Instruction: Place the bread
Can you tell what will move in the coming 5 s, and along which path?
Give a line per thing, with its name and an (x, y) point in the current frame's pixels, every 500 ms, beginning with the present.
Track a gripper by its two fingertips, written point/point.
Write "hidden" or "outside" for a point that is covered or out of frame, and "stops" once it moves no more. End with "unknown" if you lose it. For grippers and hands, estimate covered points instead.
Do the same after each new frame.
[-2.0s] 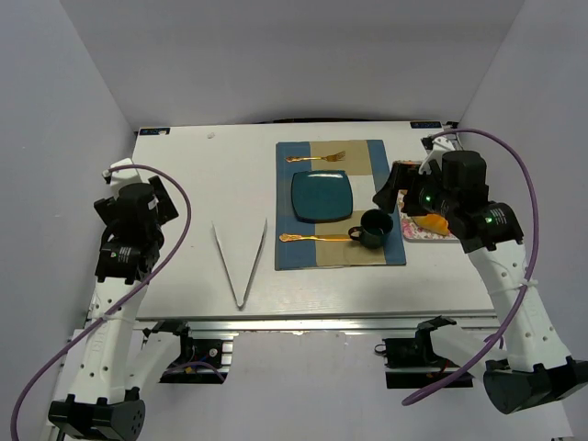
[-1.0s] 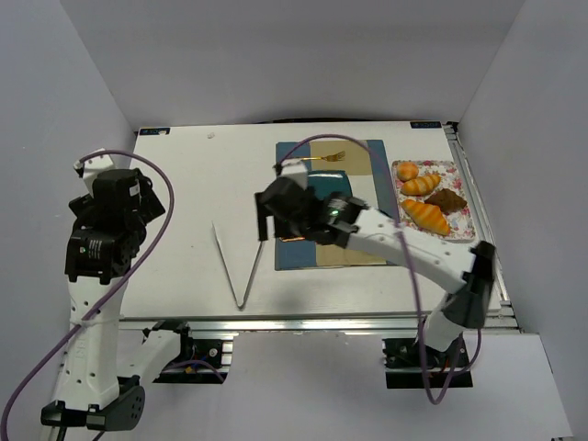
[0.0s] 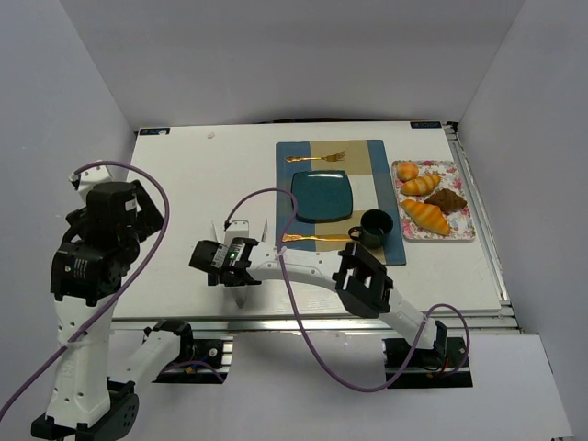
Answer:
metal tongs: (240, 261) (240, 261) (240, 261) (240, 260) (263, 247) (317, 220) (371, 193) (430, 196) (444, 193) (445, 191) (441, 188)
robot's left gripper: (112, 233)/(149, 214) (114, 238)/(151, 219) (117, 239)/(154, 221) (119, 241)/(156, 223) (120, 241)/(157, 224) (102, 224)/(141, 205) (104, 204)/(141, 184) (124, 197)/(158, 180) (132, 191)/(166, 177) (138, 188)/(172, 176) (141, 187)/(176, 175)
robot's right gripper: (221, 278)/(250, 277) (227, 280)/(255, 279) (230, 282)/(257, 279) (228, 277)/(255, 274) (233, 271)/(253, 270) (238, 259)/(255, 257) (305, 205)/(325, 209) (423, 199)/(442, 209) (436, 198)/(456, 208) (432, 191)/(447, 205) (429, 183)/(441, 198)

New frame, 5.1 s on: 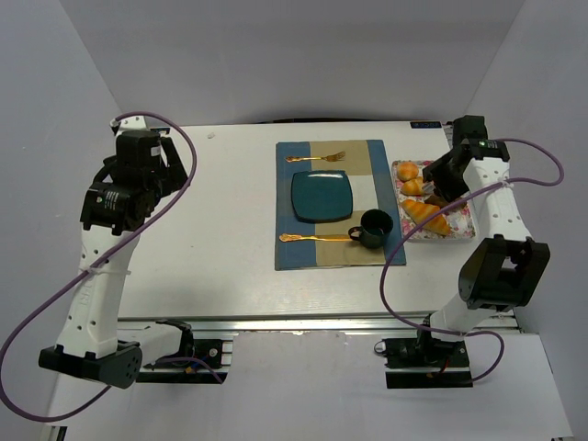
metal tongs: (441, 187) (442, 192) (444, 194) (449, 189) (451, 175) (388, 153) (321, 177) (320, 189) (319, 196) (318, 195) (323, 182)
brown chocolate croissant: (446, 200) (446, 200) (446, 200) (452, 192) hidden (381, 143) (311, 170) (310, 187) (309, 197) stops
robot's right gripper: (428, 183)/(439, 198) (428, 189)/(438, 205) (430, 193)/(439, 208) (435, 192)/(441, 203) (445, 176)/(454, 187) (368, 156)/(381, 162) (316, 184)/(328, 186) (317, 199)/(329, 199) (315, 207)/(329, 207) (313, 204)/(331, 204) (310, 183)/(329, 185)

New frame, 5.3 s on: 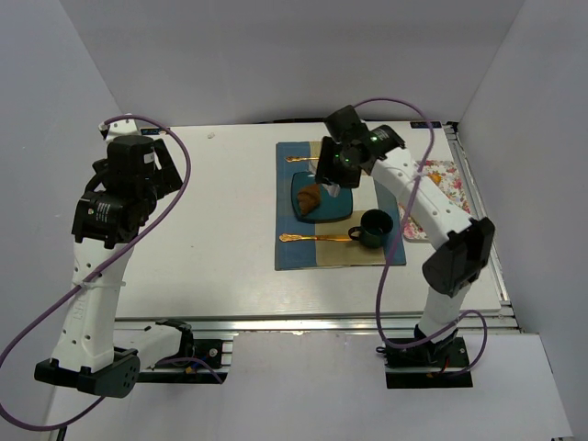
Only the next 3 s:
metal tongs: (326, 175) (381, 162) (307, 189) (259, 224) (249, 247) (247, 255) (246, 256)
robot's left gripper: (133, 188)/(168, 175) (134, 188)/(170, 175) (135, 188)/(170, 176) (131, 192)/(166, 178) (128, 197)/(163, 183) (125, 197)/(162, 182) (98, 190)/(135, 166)
robot's right gripper: (320, 181)/(339, 185) (381, 167)/(400, 175) (289, 193)/(309, 194) (252, 227)/(271, 225) (245, 267)/(264, 264) (232, 259)/(259, 253) (259, 236)/(292, 232)

